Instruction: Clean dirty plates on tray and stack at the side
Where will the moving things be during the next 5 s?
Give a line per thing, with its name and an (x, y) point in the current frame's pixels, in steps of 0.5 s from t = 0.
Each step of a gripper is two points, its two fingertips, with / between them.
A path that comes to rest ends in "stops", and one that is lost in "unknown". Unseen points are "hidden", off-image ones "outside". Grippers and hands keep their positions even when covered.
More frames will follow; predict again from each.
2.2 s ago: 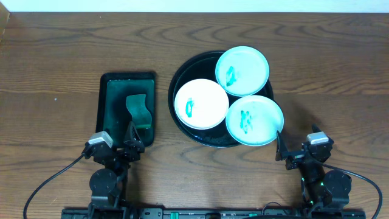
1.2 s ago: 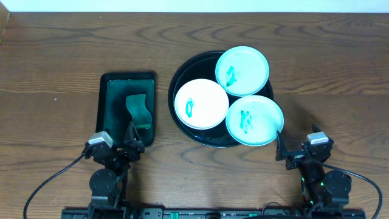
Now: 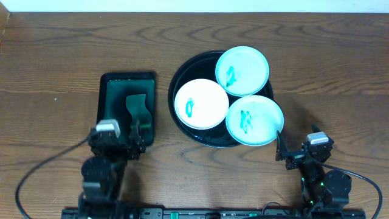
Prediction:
robot's left gripper: (110, 121)/(137, 119) (113, 103)/(140, 100) (117, 111)/(143, 109) (117, 115)/(143, 113) (117, 112)/(144, 110) (117, 112)/(144, 110) (117, 112)/(144, 110) (117, 112)/(144, 110) (117, 112)/(144, 110) (118, 111)/(144, 109) (128, 104)/(144, 102)
robot's right gripper: (278, 132)/(311, 126) (278, 132)/(311, 126) (278, 132)/(311, 126) (270, 137)/(299, 127) (260, 114)/(284, 105) (219, 106)/(243, 99) (212, 105)/(230, 102) (213, 94)/(231, 94) (213, 102)/(226, 102) (221, 102)/(221, 102) (221, 104)/(221, 104)

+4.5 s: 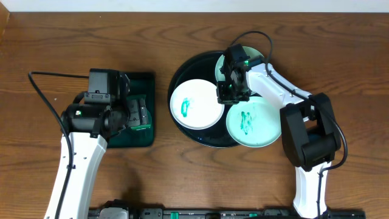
green sponge: (139, 112) (139, 112) (139, 112) (139, 112) (139, 112) (139, 112) (137, 110) (131, 99) hidden hidden hidden
robot's left gripper: (118, 111)/(144, 109) (128, 104)/(144, 102) (132, 110)/(144, 108) (130, 111)/(145, 108) (137, 108)/(142, 107) (134, 108)/(146, 106) (138, 109)/(139, 109) (128, 92)/(129, 92) (107, 70)/(109, 70) (106, 66)/(108, 65) (105, 64)/(106, 64)

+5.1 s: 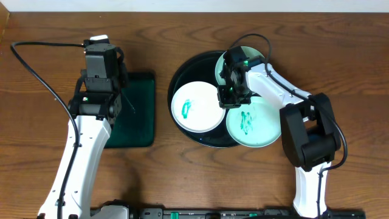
green sponge: hidden hidden hidden hidden (123, 103) (139, 104) (162, 103) (181, 104) (191, 106) (205, 109) (191, 106)
robot's left gripper: (105, 64)/(106, 64) (105, 63)/(106, 63) (105, 63)/(106, 63) (109, 84)/(110, 84) (121, 98)/(123, 97) (123, 107)/(124, 106) (152, 96)/(154, 96) (183, 102)/(185, 102) (194, 102)/(195, 102) (210, 109)/(211, 108) (180, 103)/(181, 103)

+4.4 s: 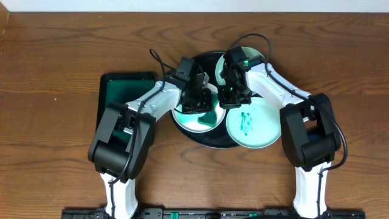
white plate: (199, 107) (196, 106) (194, 106) (198, 106) (198, 107) (196, 108) (198, 112) (199, 113) (198, 112) (200, 106) (210, 99)
mint green plate: (255, 122) (251, 125) (247, 127) (252, 129) (252, 127) (252, 124) (254, 120) stops
green sponge: (207, 109) (194, 106) (180, 103) (201, 106) (200, 104) (180, 103) (194, 112) (195, 112) (167, 105) (143, 109) (138, 110)
robot's left gripper: (212, 108)/(213, 108) (185, 105)/(186, 105) (181, 101)/(182, 102) (209, 106)/(210, 106) (199, 101)/(201, 101) (177, 101)/(178, 101) (204, 111)/(205, 111) (203, 113)/(205, 113) (165, 99)/(167, 99) (136, 101)/(138, 101) (135, 105)/(137, 105)
robot's right gripper: (223, 108)/(223, 108) (222, 108)/(222, 108) (219, 109)/(219, 109) (223, 110)/(223, 110) (223, 109)/(223, 109) (221, 109)/(221, 109) (223, 110)/(223, 110) (223, 110)/(223, 110) (222, 109)/(222, 109) (222, 98)/(222, 98) (238, 83)/(238, 83)

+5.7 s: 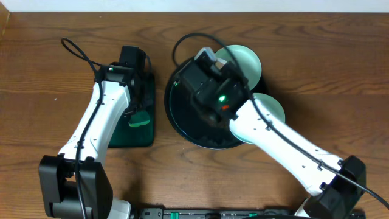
white plate: (222, 86) (221, 85) (218, 86) (215, 89) (218, 90) (225, 85) (252, 70) (275, 62) (248, 68) (233, 68) (227, 64)
robot's right gripper: (235, 70)/(235, 70) (226, 72)/(226, 72) (226, 72)/(226, 72) (223, 74)/(223, 74) (227, 77)/(227, 77) (244, 76)/(244, 76) (269, 64)/(269, 64) (330, 68)/(330, 68) (273, 64)/(273, 64) (255, 48)/(255, 48) (239, 59)/(239, 59)

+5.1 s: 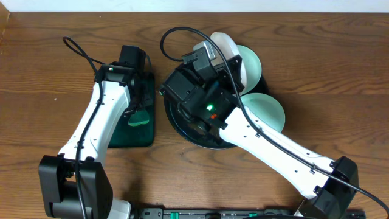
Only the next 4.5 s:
white plate: (226, 63) (214, 68) (227, 68) (287, 66) (323, 75) (322, 82) stops
mint green plate: (256, 119) (256, 119) (256, 119) (256, 119) (256, 119) (256, 119) (256, 119) (256, 119) (255, 118) (246, 114)
green sponge: (139, 110) (139, 110) (139, 110) (139, 110) (139, 110) (138, 108) (136, 106) (131, 114) stops
robot's left gripper: (136, 104)/(137, 103) (136, 104)/(137, 104) (136, 104)/(137, 104) (136, 104)/(137, 104) (136, 104)/(137, 103) (136, 104)/(137, 103) (134, 99)/(135, 99) (127, 113)/(129, 112) stops
robot's right gripper: (240, 59)/(240, 59) (233, 65)/(233, 65) (246, 68)/(246, 68) (323, 64)/(323, 64) (344, 97)/(344, 97) (332, 79)/(349, 93) (305, 70)/(323, 77) (282, 90)/(298, 95) (280, 118)/(286, 121) (269, 116)/(269, 116)

